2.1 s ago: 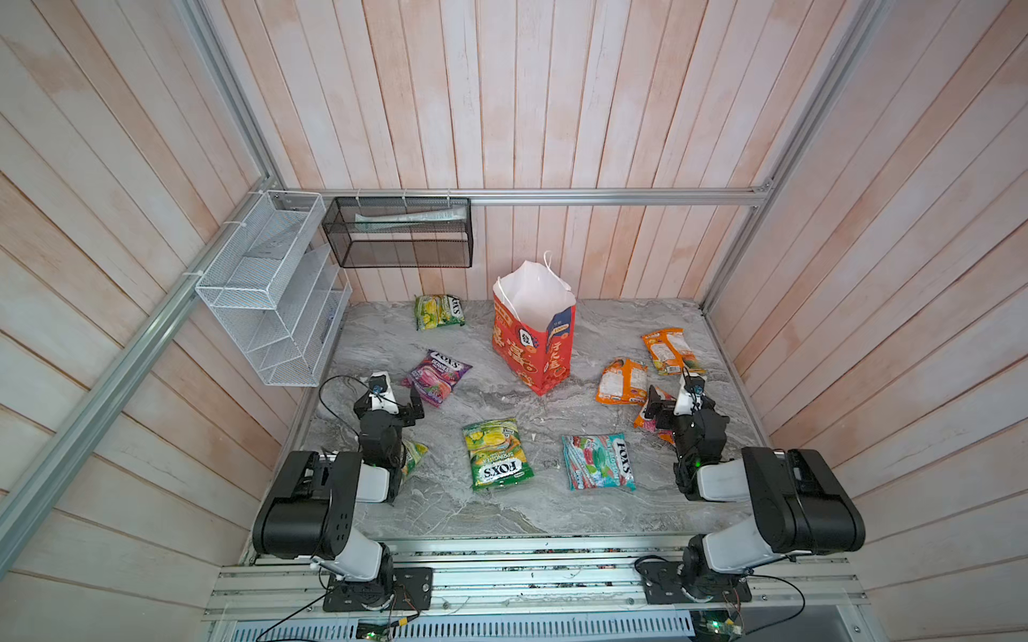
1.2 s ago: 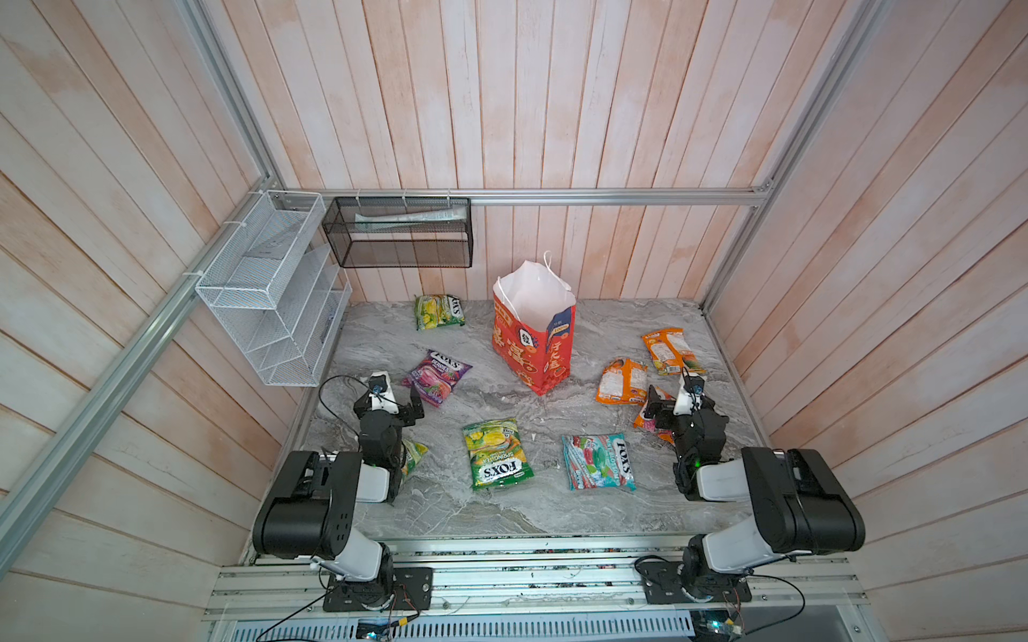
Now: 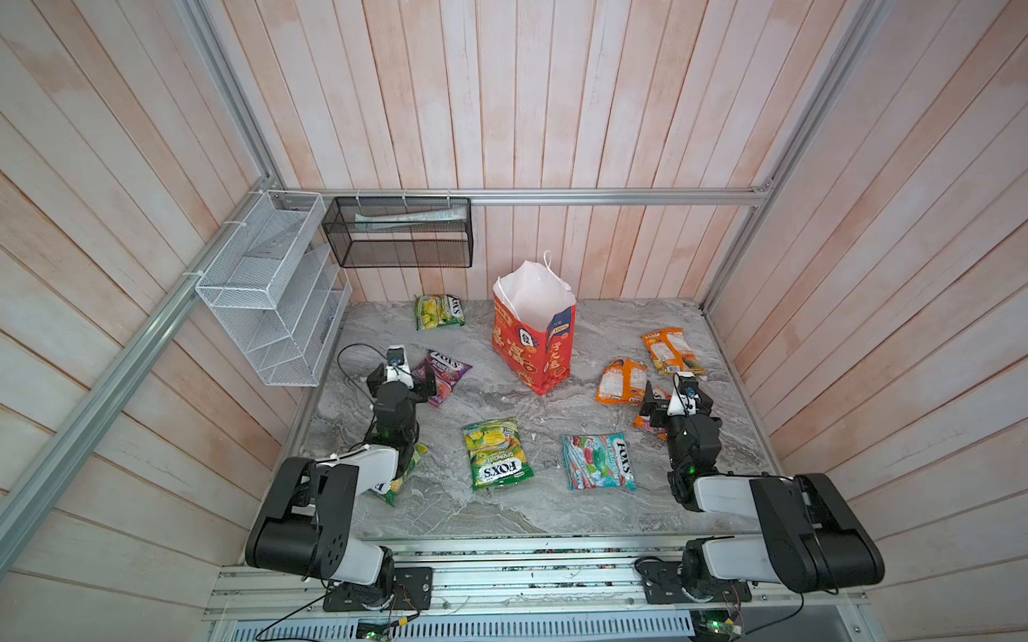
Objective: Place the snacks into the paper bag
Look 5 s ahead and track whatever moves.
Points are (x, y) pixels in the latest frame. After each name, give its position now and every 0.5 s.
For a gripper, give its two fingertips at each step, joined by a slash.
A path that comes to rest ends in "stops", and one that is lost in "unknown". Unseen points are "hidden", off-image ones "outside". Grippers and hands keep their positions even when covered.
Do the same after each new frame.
red paper bag: (533, 329) (533, 329) (533, 329) (534, 329) (535, 329) (533, 329) (541, 338) (529, 353) (529, 353) (535, 350) (538, 355)
robot's left gripper: (385, 364)/(426, 361) (398, 344)/(436, 335) (473, 341)/(507, 331) (502, 332)/(537, 313) (517, 321)/(540, 305) (517, 320)/(524, 316) (514, 320)/(514, 320) (502, 339)/(502, 339) (494, 344)/(495, 344) (504, 338)/(505, 337) (509, 341)/(509, 341)
robot's right gripper: (648, 383)/(691, 384) (672, 322)/(704, 334) (644, 343)/(669, 362) (616, 381)/(647, 391) (603, 386)/(639, 391) (592, 388)/(633, 390) (594, 385)/(636, 387) (616, 378)/(657, 389) (606, 379)/(644, 389) (595, 375)/(630, 381) (603, 381)/(626, 385)

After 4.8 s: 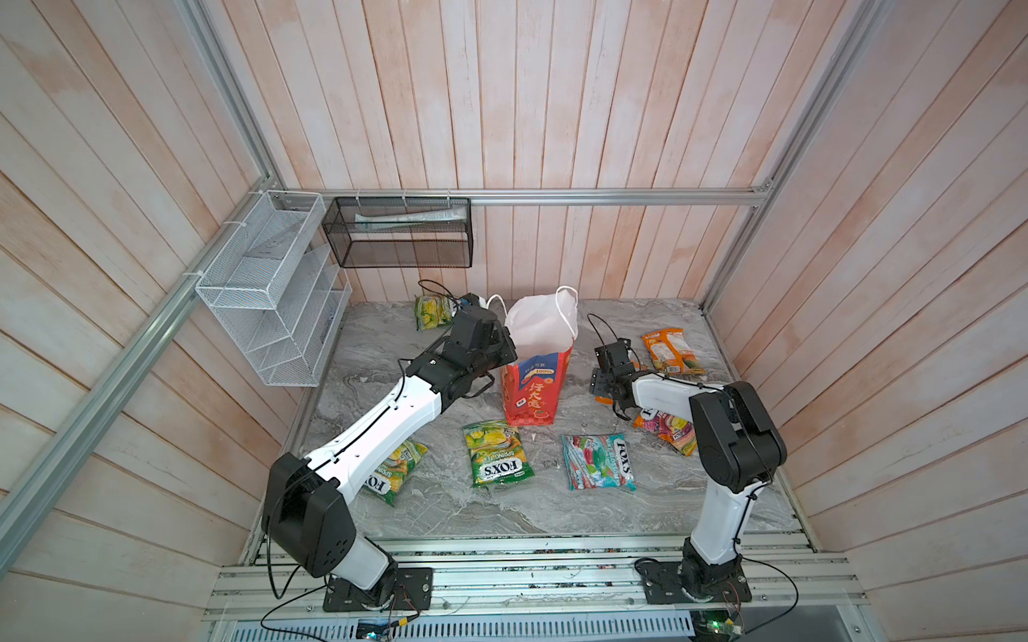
orange snack packet: (622, 382) (624, 381) (630, 379) (643, 343) (570, 310) (547, 305) (556, 316) hidden hidden hidden hidden
robot's right gripper: (599, 381)/(628, 386) (609, 381)/(620, 383) (618, 387)/(621, 388) (643, 351)/(647, 352) (572, 313)/(575, 313) (536, 315)/(539, 315) (556, 322)/(559, 323) (548, 329)/(562, 331) (586, 329)/(618, 334) (674, 375)/(704, 403) (670, 405)/(696, 436)

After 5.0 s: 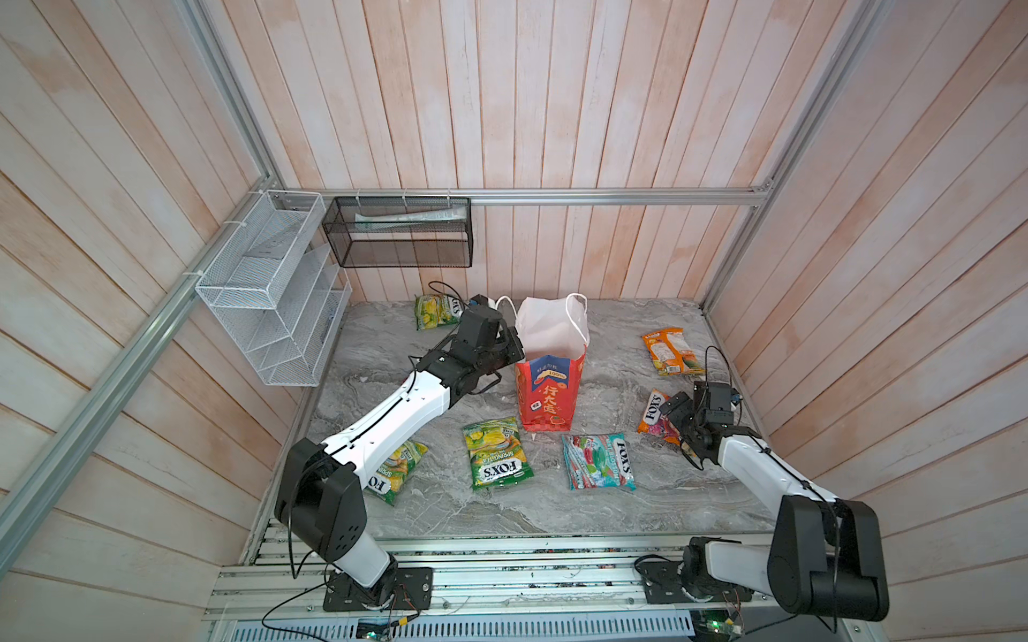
pink and orange Fox's candy packet: (673, 422) (666, 412) (658, 403) (651, 393) (647, 396) (647, 396) (641, 394) (628, 392) (624, 392) (622, 390) (616, 386)
robot's right gripper: (670, 405)/(696, 436) (659, 409)/(685, 437) (657, 407)/(675, 424) (650, 409)/(651, 410) (650, 385)/(677, 409) (648, 377)/(678, 397) (630, 379)/(661, 397) (619, 379)/(650, 397) (623, 379)/(657, 393) (625, 386)/(649, 396) (627, 388)/(631, 390)

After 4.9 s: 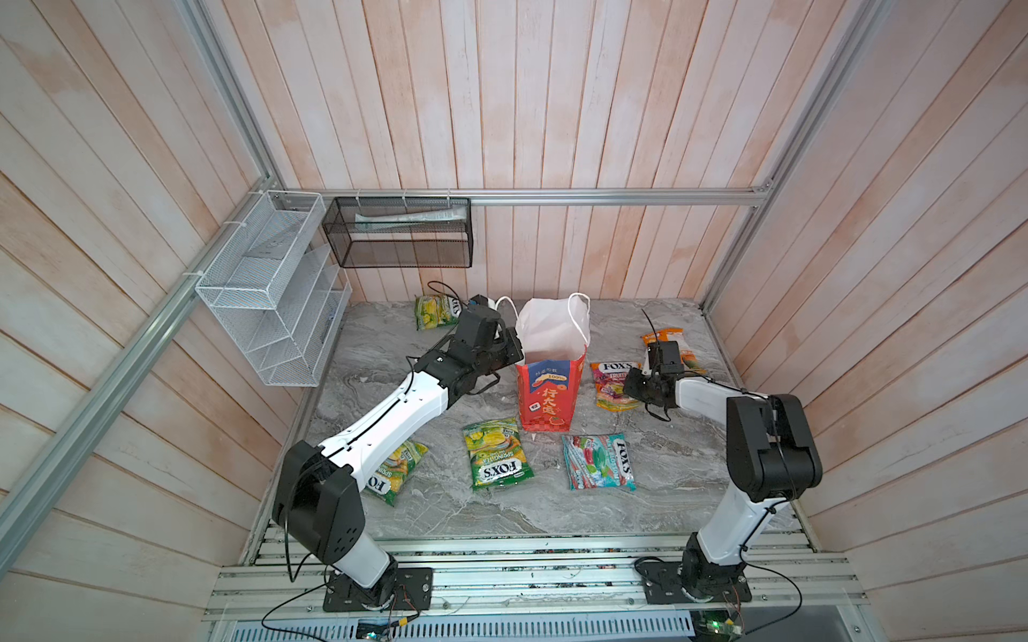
pink and orange Fox's candy packet: (615, 385) (620, 388) (631, 380) (642, 358) (621, 327) (575, 304) (556, 310) (553, 321) (557, 324) (556, 323) (553, 356)
robot's right gripper: (627, 386)/(633, 388) (632, 387)/(633, 388) (644, 381)/(645, 381) (661, 363)/(662, 364) (642, 332)/(643, 333) (585, 291)/(586, 291) (560, 308)/(562, 308) (564, 322)/(565, 322) (565, 324)/(566, 323) (563, 324)/(565, 324) (546, 329)/(570, 326)

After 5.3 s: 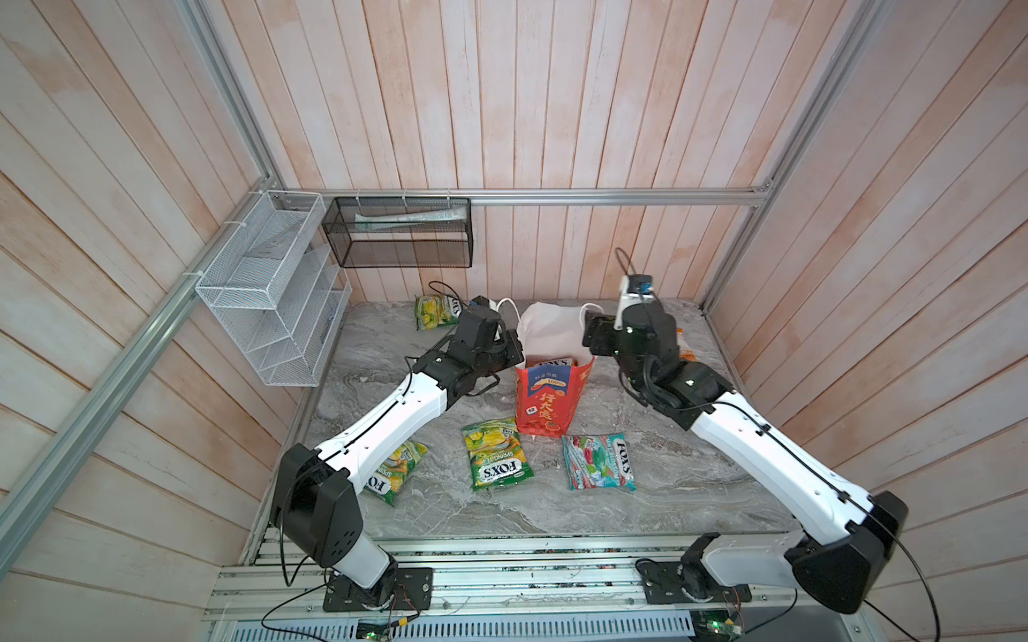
orange snack packet: (671, 351) (671, 351) (670, 351) (670, 350) (670, 348) (663, 334) (643, 308) (600, 290) (563, 297) (557, 303) (548, 306)
robot's right gripper: (587, 313)/(621, 316) (676, 341)/(704, 363) (662, 351)/(695, 368) (656, 356)/(686, 368) (666, 358)/(671, 360) (657, 357)/(662, 360) (643, 322)/(647, 324) (611, 300)/(616, 301) (556, 321)/(561, 321) stops

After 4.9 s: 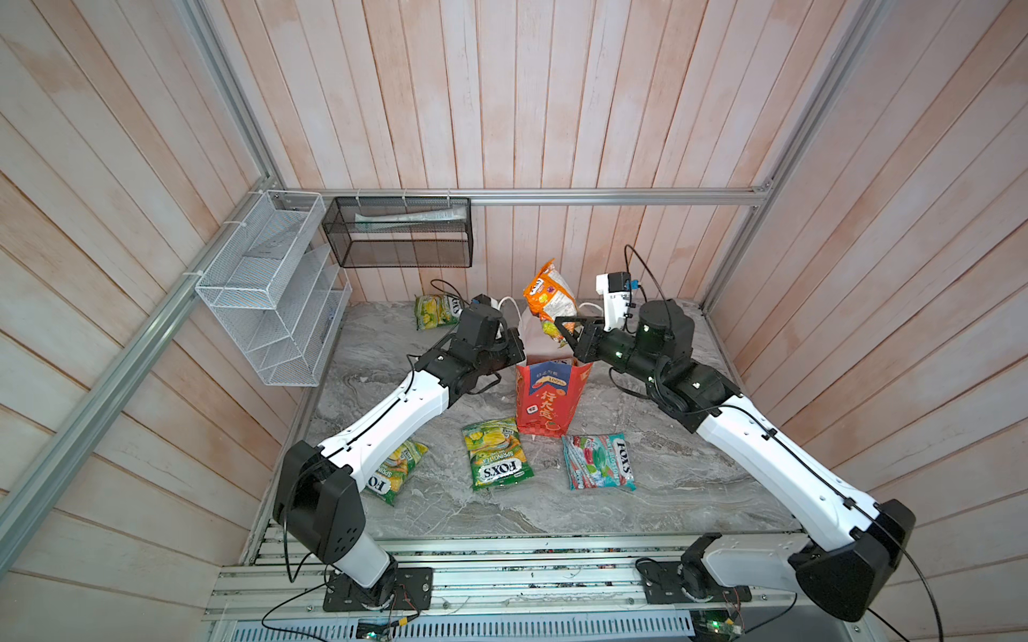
orange snack packet: (553, 302) (530, 321) (545, 321) (553, 355) (546, 355) (545, 353) (546, 348) (554, 342) stops
robot's right gripper: (557, 320)/(562, 320) (537, 334)/(541, 334) (551, 326)/(560, 328) (575, 305)/(600, 310) (576, 301)/(616, 308) (572, 318)/(590, 319) (586, 312)/(587, 312) (577, 304)/(605, 305) (613, 344)/(651, 348) (611, 426)/(646, 439) (598, 446)/(625, 456)

